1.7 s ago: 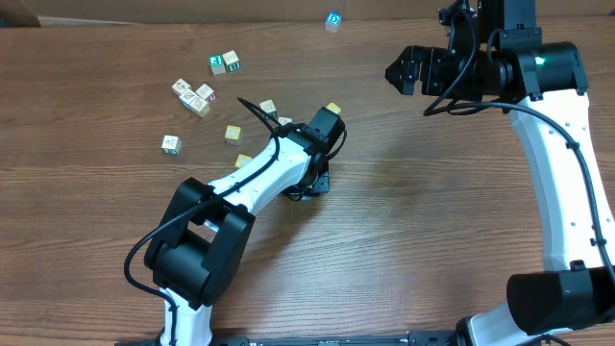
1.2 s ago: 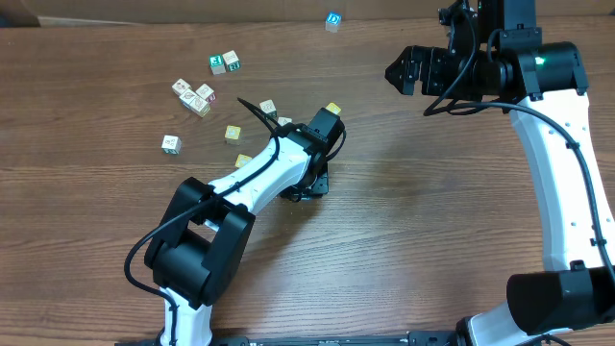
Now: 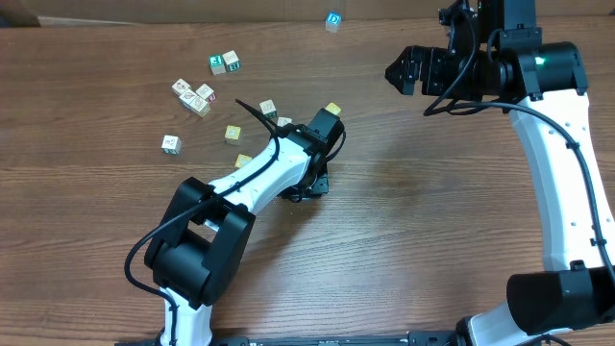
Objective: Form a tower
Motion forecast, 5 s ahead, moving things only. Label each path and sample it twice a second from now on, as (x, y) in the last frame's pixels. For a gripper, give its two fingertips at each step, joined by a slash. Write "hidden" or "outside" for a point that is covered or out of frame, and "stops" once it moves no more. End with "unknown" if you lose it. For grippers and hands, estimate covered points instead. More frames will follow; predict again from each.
robot's left gripper: (293, 191)/(308, 190) (287, 191)/(314, 189) (282, 191)/(319, 189) (272, 184)/(315, 184) (258, 87)/(303, 82) (228, 68)/(268, 58) (251, 98)/(277, 91) (259, 105)/(272, 102) (260, 110)/(272, 107) (258, 108)/(275, 104) (257, 104)/(275, 100)

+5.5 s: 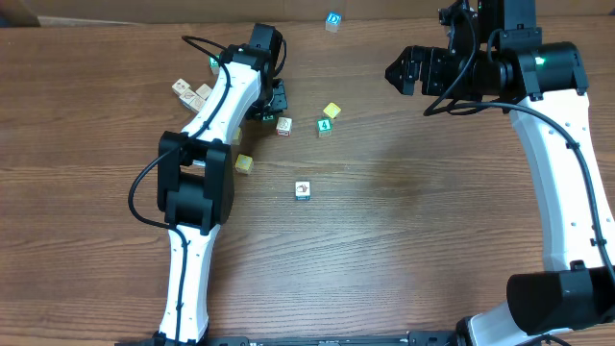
white block with green side: (267, 111) (266, 108) (255, 100) (256, 111) (268, 135) (280, 156) (290, 171) (300, 185) (303, 191) stops
robot's left gripper: (260, 112)/(273, 110) (261, 110)/(270, 109) (251, 97)/(260, 96) (226, 110)/(237, 108) (242, 131)/(252, 130) (288, 159)/(298, 159) (299, 177)/(309, 177) (300, 185)/(309, 185) stops

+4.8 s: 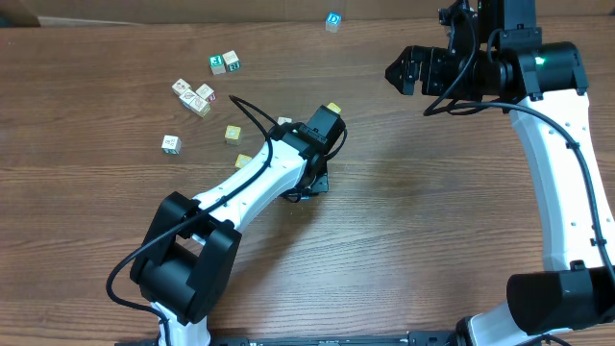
robot's left gripper: (296, 187)/(304, 187) (296, 186)/(305, 186) (292, 187)/(309, 186) (290, 188)/(310, 187) (284, 188)/(312, 187) (259, 140)/(290, 136) (192, 129)/(224, 116) (156, 106)/(188, 88) (177, 98)/(189, 92) (191, 94)/(191, 94) (196, 89)/(196, 89)

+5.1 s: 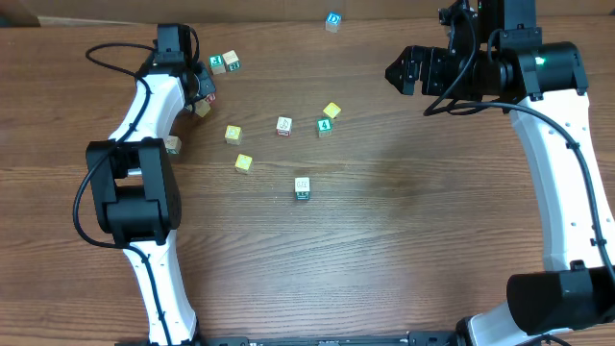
white block with yellow side: (201, 108) (202, 111) (204, 113) (206, 116) (206, 116) (206, 115) (204, 113) (215, 117) (235, 127) (256, 137) (283, 150)
robot's left gripper: (196, 90)/(197, 90) (191, 99)/(191, 99) (183, 106)/(195, 102) (196, 115)/(212, 111) (198, 114)/(212, 110) (199, 111)/(211, 108) (200, 111)/(209, 108) (183, 86)/(193, 83) (207, 118)/(216, 116) (260, 132)/(269, 131) (282, 144)/(292, 143)

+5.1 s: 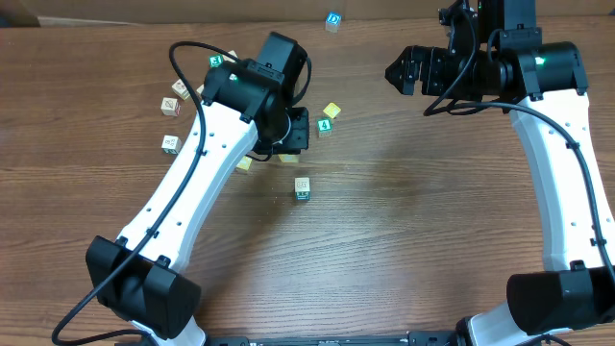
white block with yellow side: (288, 153) (298, 159) (307, 163) (305, 172) (304, 180) stops
robot's left gripper: (285, 145)/(295, 144) (295, 150)/(304, 150) (303, 155)/(313, 155) (296, 164)/(306, 164) (296, 172)/(305, 171) stops

